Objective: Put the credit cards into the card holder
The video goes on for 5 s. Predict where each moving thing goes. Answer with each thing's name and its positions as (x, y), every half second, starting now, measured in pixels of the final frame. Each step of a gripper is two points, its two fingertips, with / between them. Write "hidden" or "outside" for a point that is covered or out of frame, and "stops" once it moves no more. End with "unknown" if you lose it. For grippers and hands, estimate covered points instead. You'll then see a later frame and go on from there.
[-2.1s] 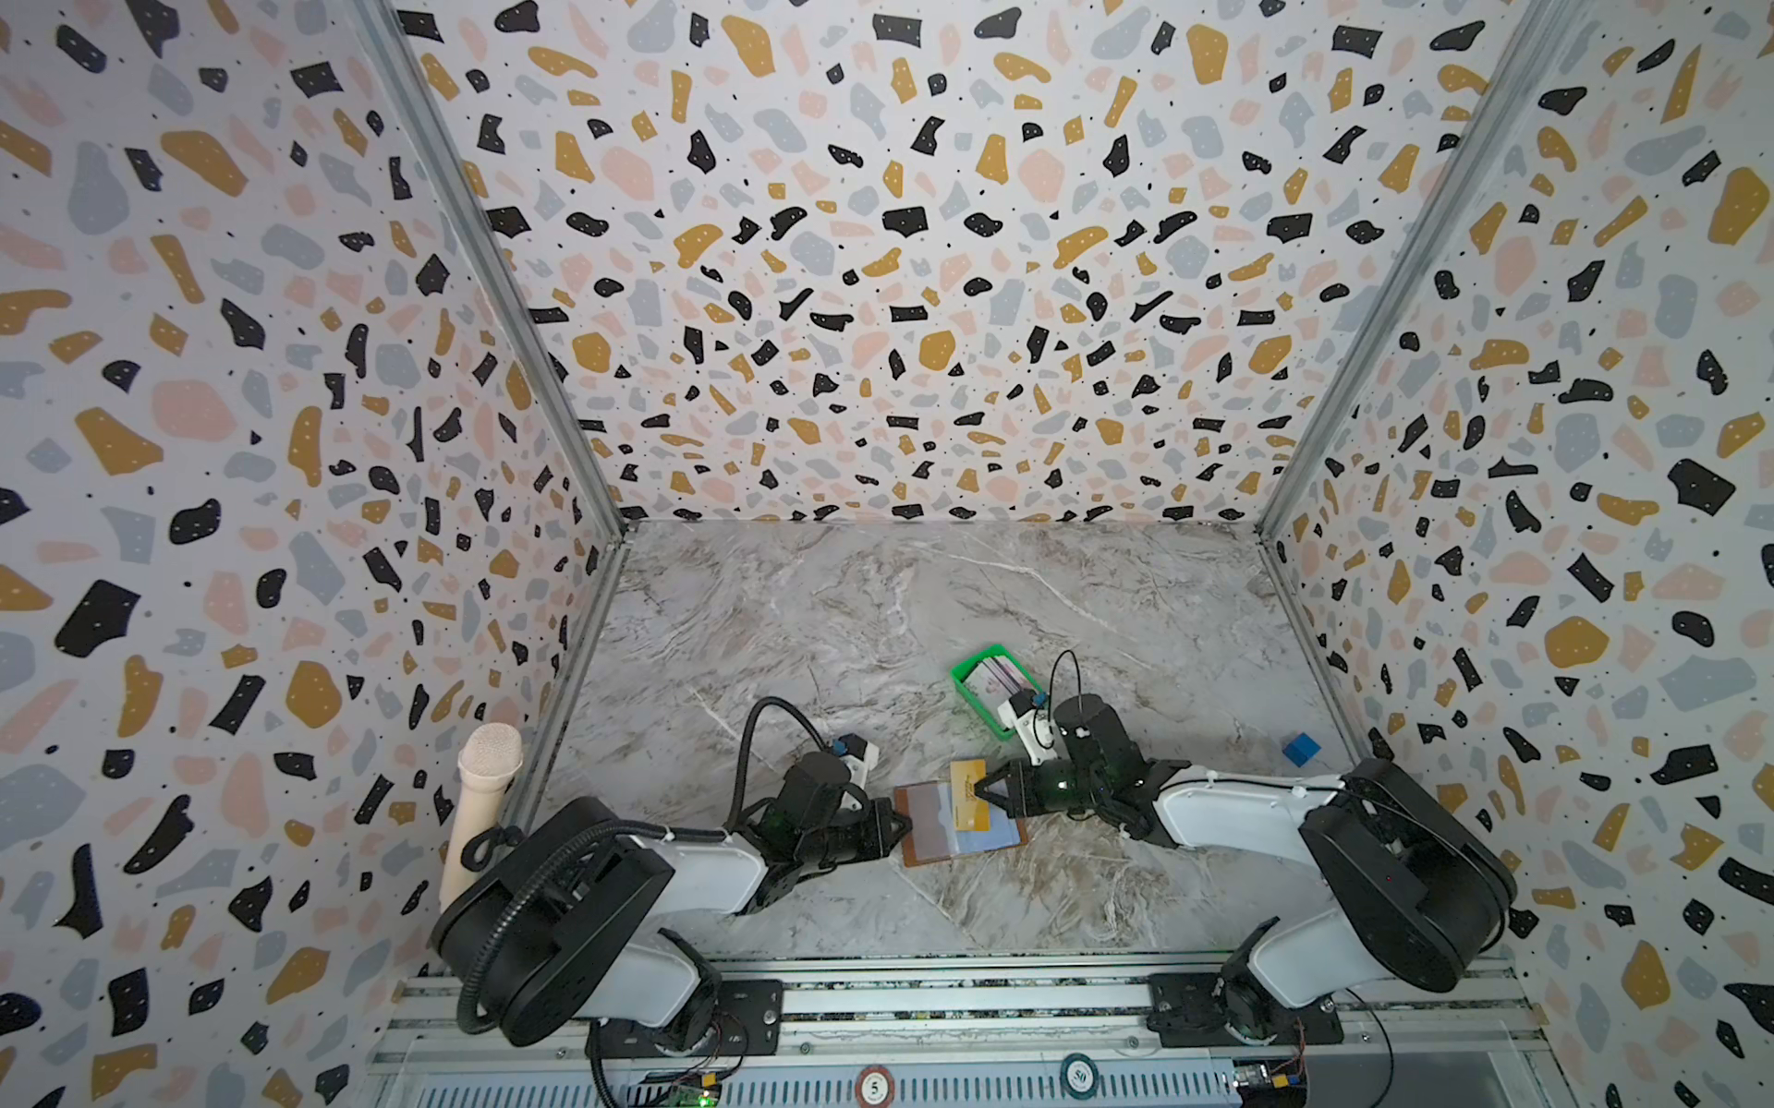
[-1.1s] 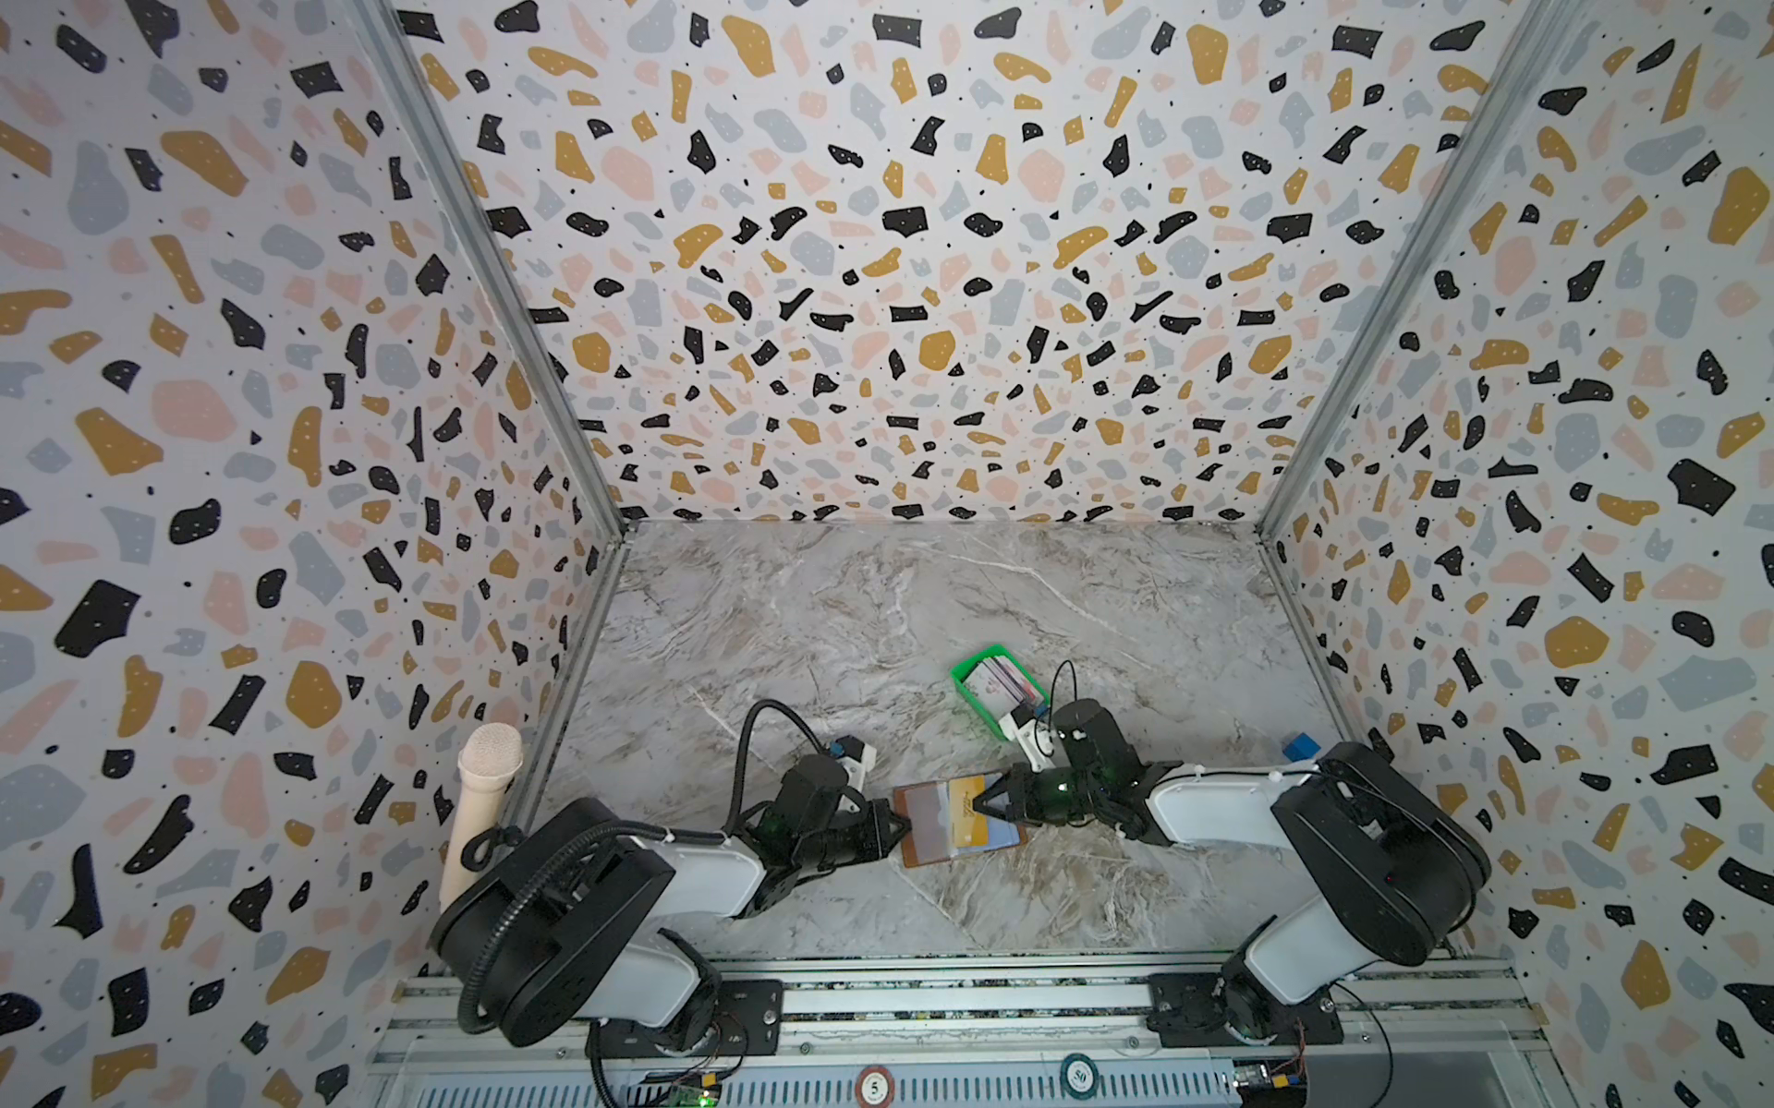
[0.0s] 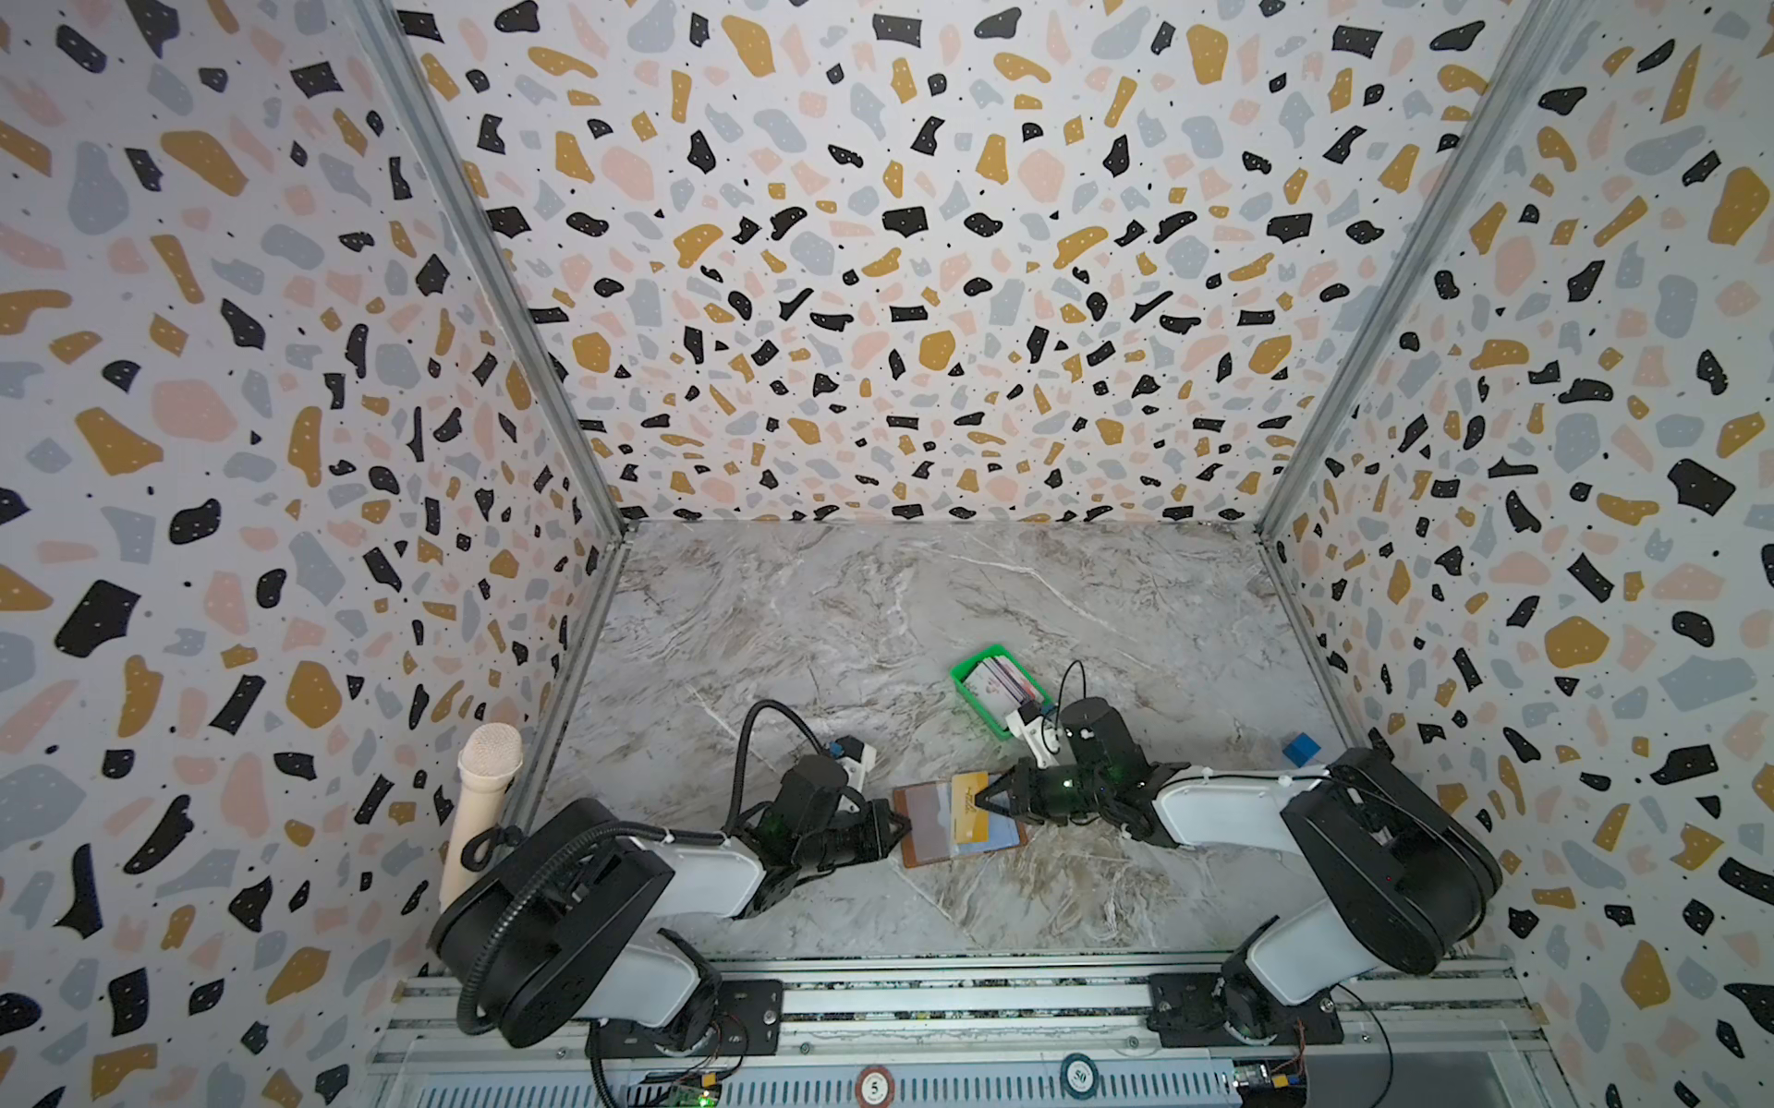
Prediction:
robot's right gripper: (977, 798)/(977, 798) (973, 796)/(974, 796) (971, 808)/(971, 808) (966, 814)/(967, 814) (964, 814)/(964, 814) (957, 813)/(957, 813) (938, 811)/(947, 812) (940, 804)/(970, 801) (959, 787)/(981, 783) (982, 791)/(983, 791) (965, 807)/(965, 807)

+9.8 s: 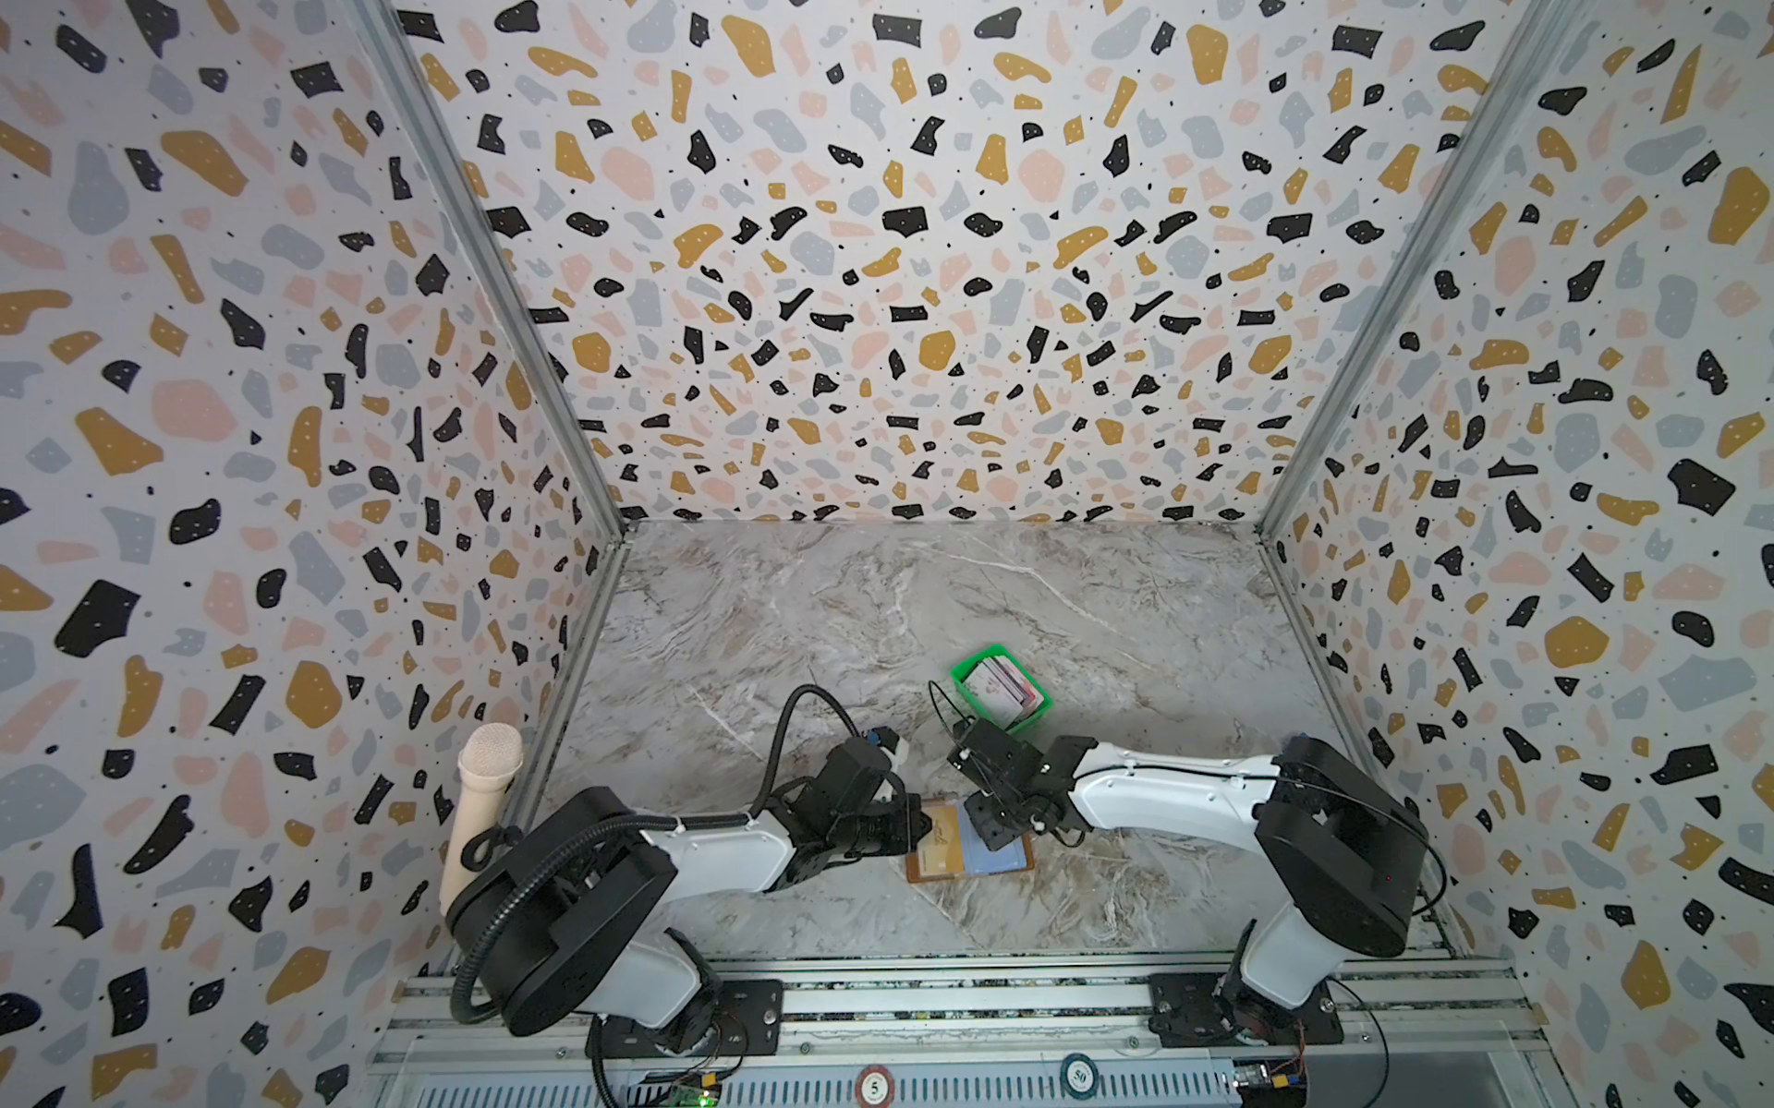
robot's left gripper: (930, 827)/(930, 827) (930, 827)/(930, 827) (931, 826)/(931, 826) (921, 814)/(921, 814) (925, 808)/(925, 808) (929, 825)/(929, 825) (930, 769)/(936, 769) (921, 771)/(930, 770) (931, 732)/(937, 730) (948, 679)/(958, 673) (936, 682)/(944, 677)
robot's right gripper: (976, 817)/(999, 805) (983, 815)/(984, 814) (978, 813)/(979, 812) (930, 827)/(951, 814) (920, 799)/(945, 783) (974, 760)/(1003, 750) (1007, 681)/(1044, 673) (992, 689)/(1038, 671) (997, 694)/(1027, 683) (981, 704)/(1007, 697) (971, 707)/(997, 701)

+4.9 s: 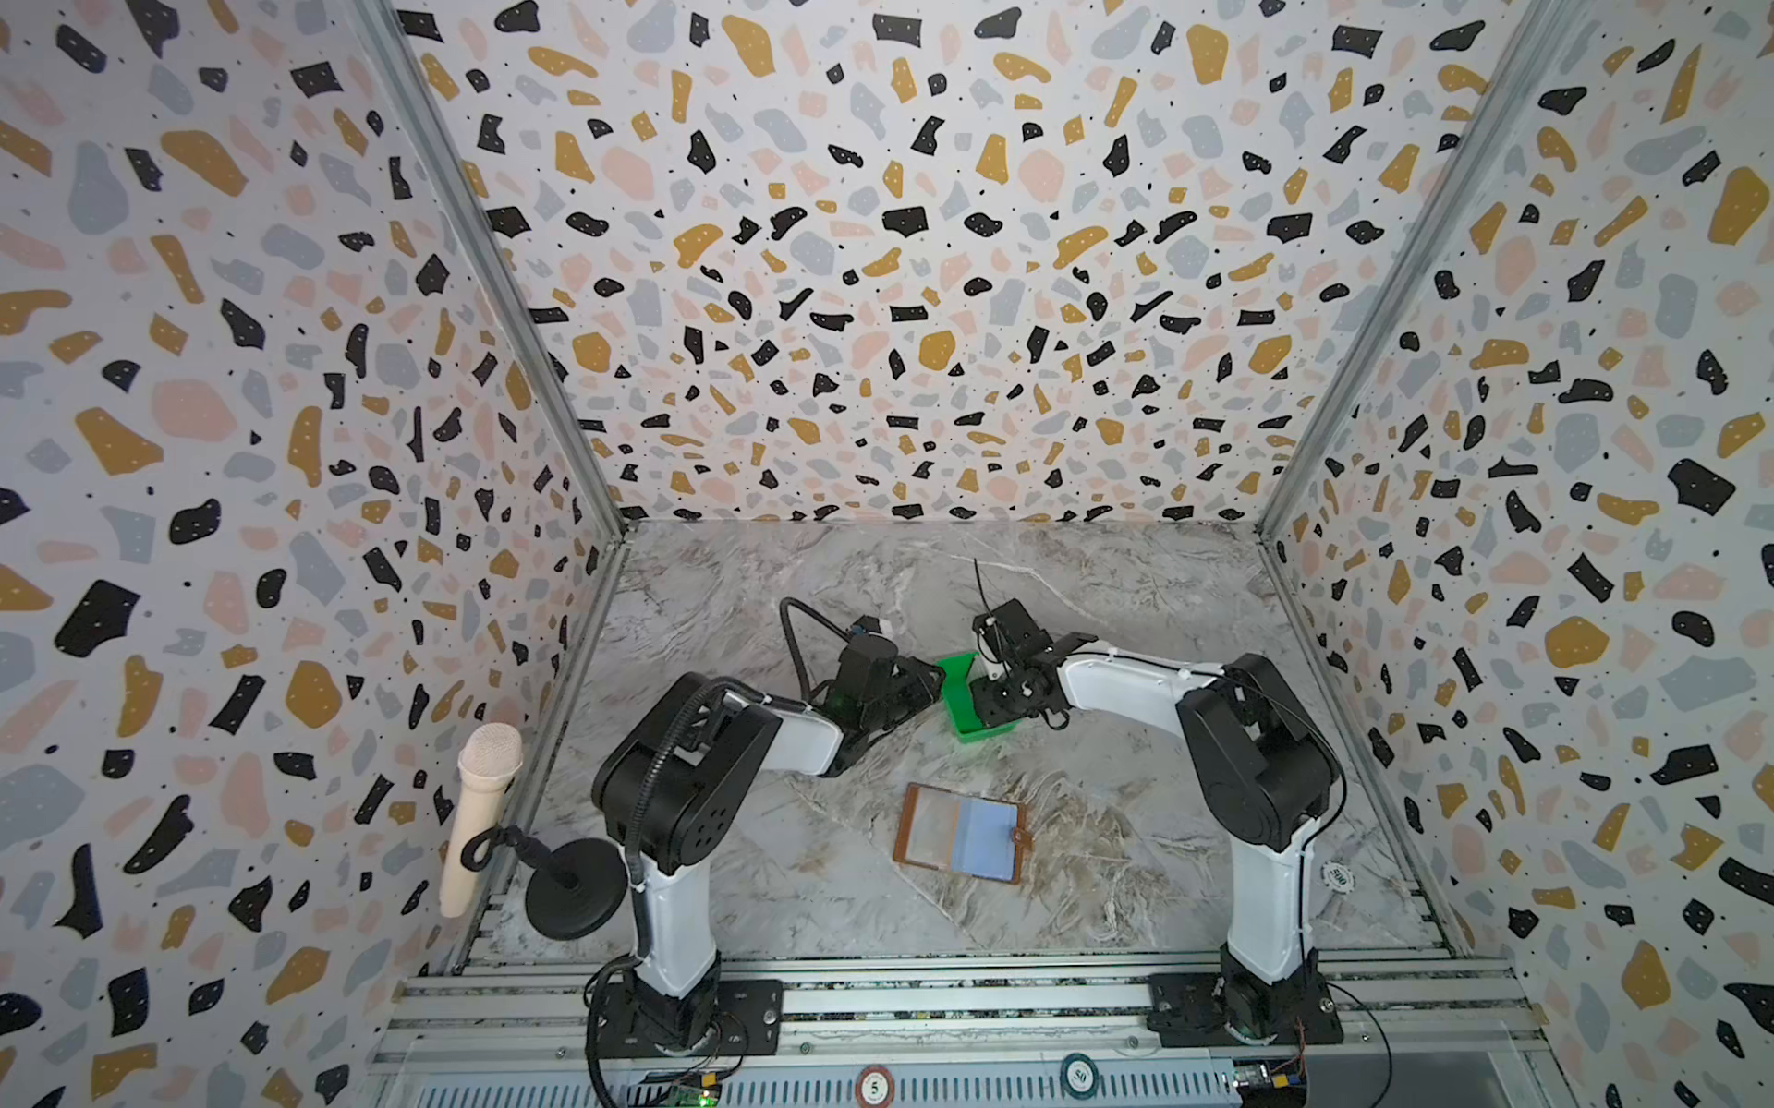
pale pink credit card: hidden hidden hidden (970, 698) (973, 695) (974, 695) (976, 695) (978, 693) (986, 688) (994, 651) (1002, 609)
robot's left gripper: (935, 680)/(945, 673) (937, 682)/(941, 679) (940, 683)/(940, 683) (928, 678)/(928, 678) (929, 675)/(929, 675) (933, 669)/(933, 669) (934, 669)/(934, 669) (937, 669)/(937, 669) (938, 674)/(938, 674) (941, 668)/(946, 665) (926, 625)/(939, 616)
robot's right gripper: (973, 707)/(1000, 700) (966, 710)/(993, 703) (954, 710)/(996, 699) (951, 694)/(996, 682) (962, 689)/(1007, 675) (965, 687)/(1003, 674) (968, 684)/(995, 674) (975, 678)/(990, 673) (976, 668)/(977, 668) (1012, 636)/(1013, 636) (1019, 609)/(1019, 609)

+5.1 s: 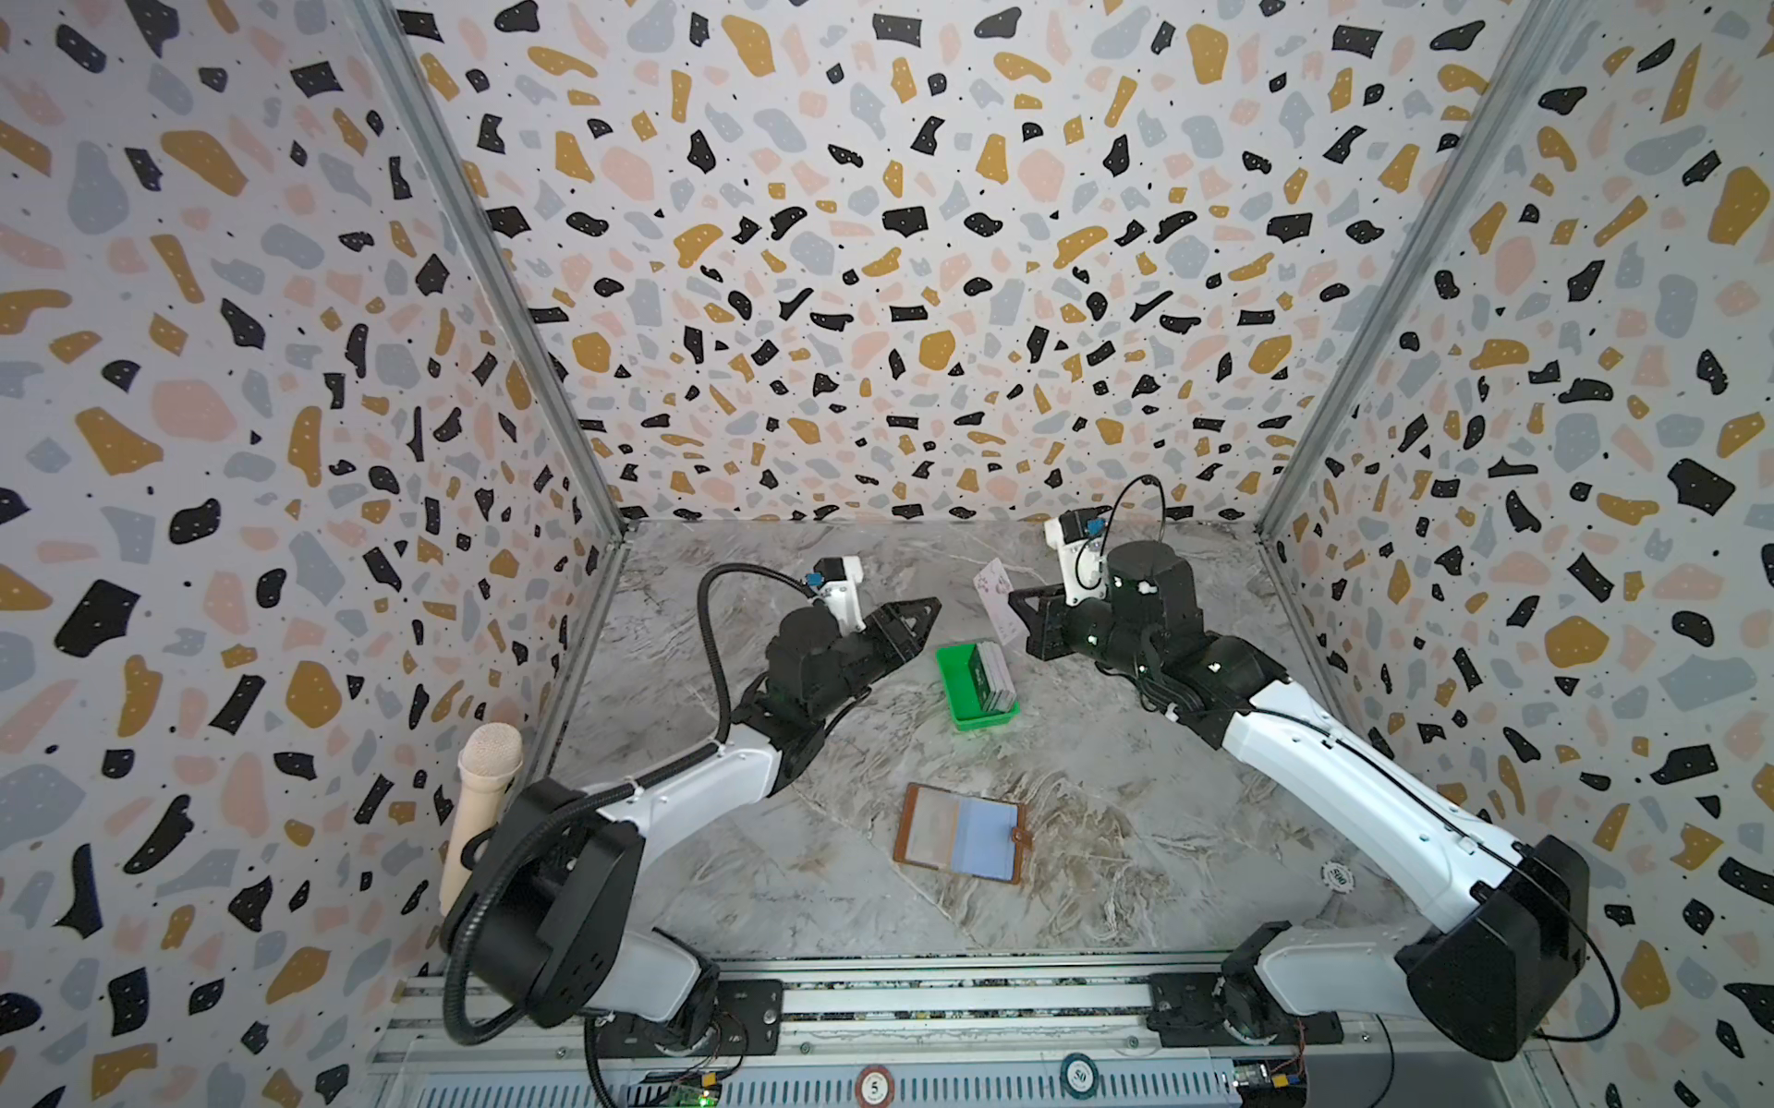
pale pink credit card: (998, 598) (961, 601) (956, 623) (964, 671) (973, 710) (984, 740) (994, 769) (994, 785) (988, 791) stops
robot's left gripper: (926, 613)/(938, 605) (933, 599)/(938, 594) (938, 604)/(938, 604) (957, 659)/(957, 659) (964, 686)/(964, 686) (913, 718)/(921, 716) (889, 819)/(889, 819) (911, 844)/(911, 844) stops
robot's right gripper: (1012, 599)/(1012, 599) (978, 593)/(978, 593) (971, 620)/(974, 619) (997, 698)/(1005, 686) (980, 713)/(984, 706) (999, 746)/(1000, 746) (1000, 786)/(1000, 786) (998, 786)/(999, 786) (988, 793)/(989, 793) stops

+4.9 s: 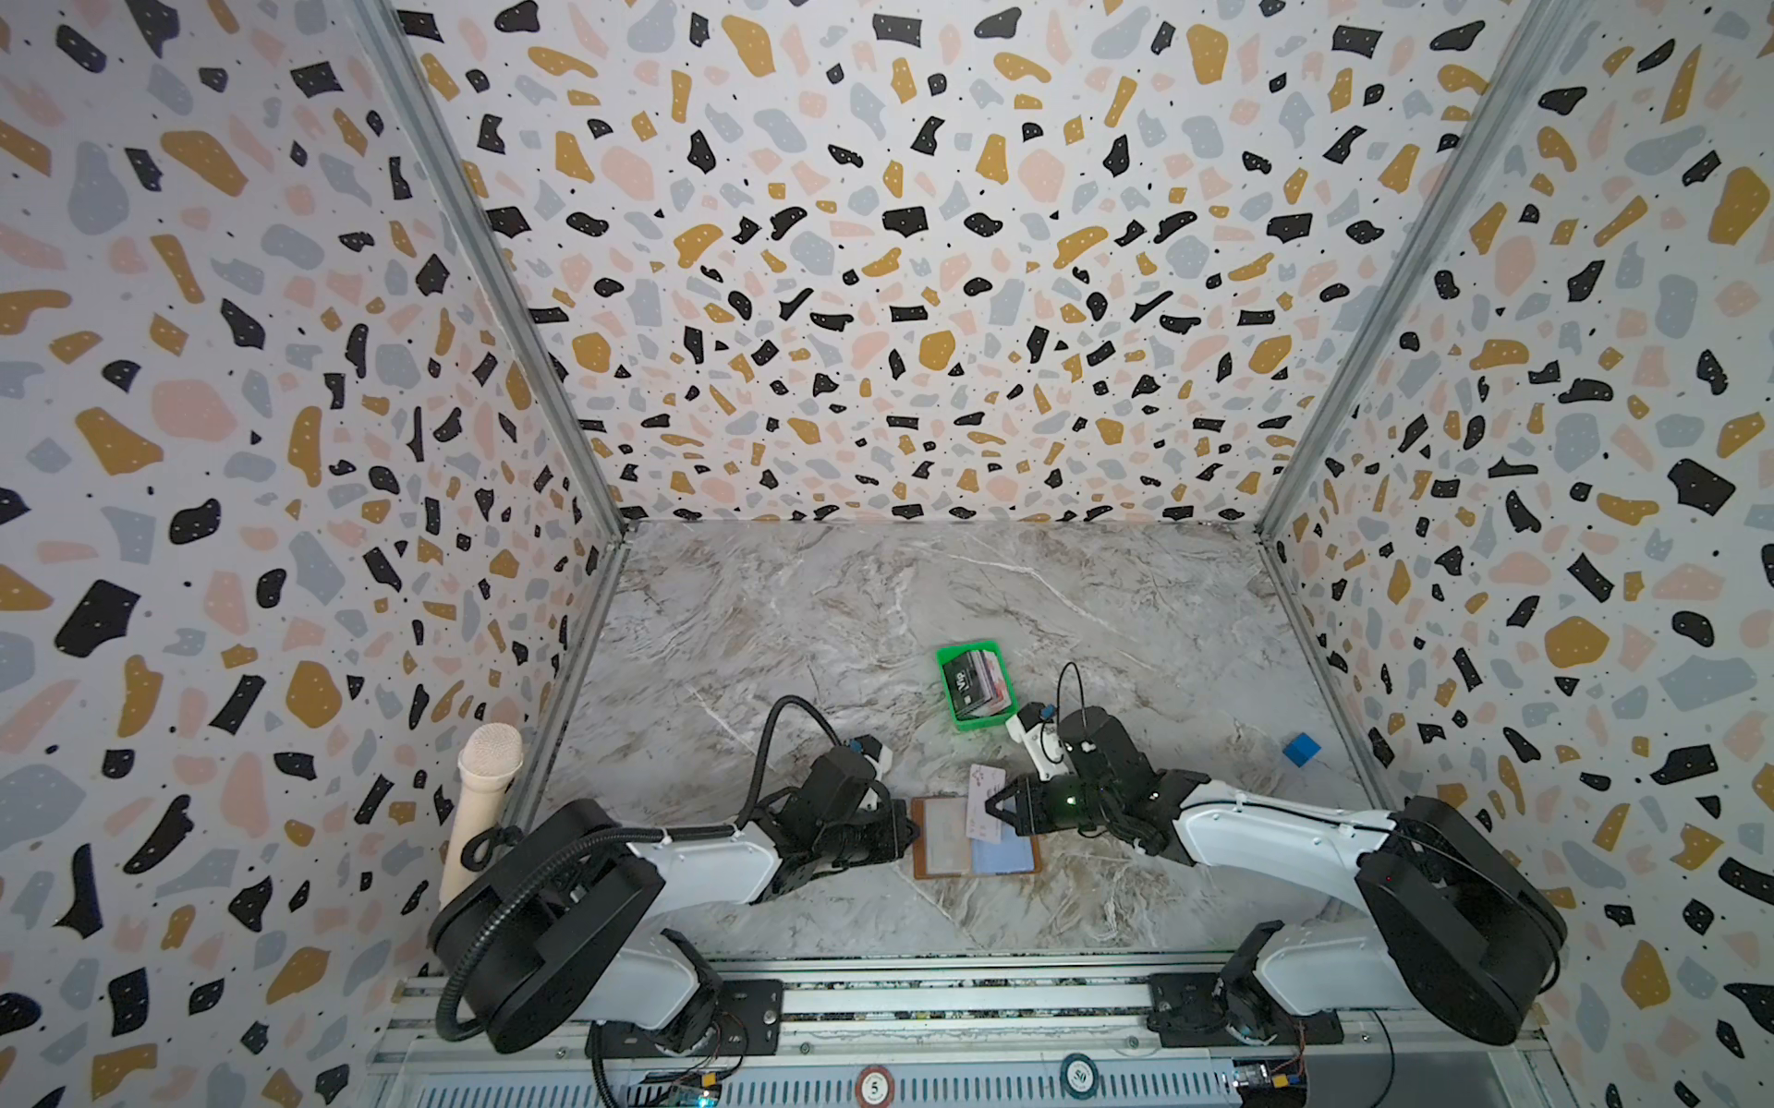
pale pink credit card: (987, 803) (987, 804) (987, 806) (987, 806) (987, 806) (989, 808) (988, 813) (980, 821) (974, 824) (967, 833) (959, 848)
robot's right gripper: (985, 805)/(986, 805) (986, 805)/(987, 805) (986, 809)/(986, 809) (986, 810)/(986, 810) (987, 807)/(987, 807) (990, 809)/(991, 809) (988, 813)/(988, 813) (985, 823)/(985, 823) (975, 818)/(975, 818) (969, 837)/(969, 837) (962, 847)/(963, 847)

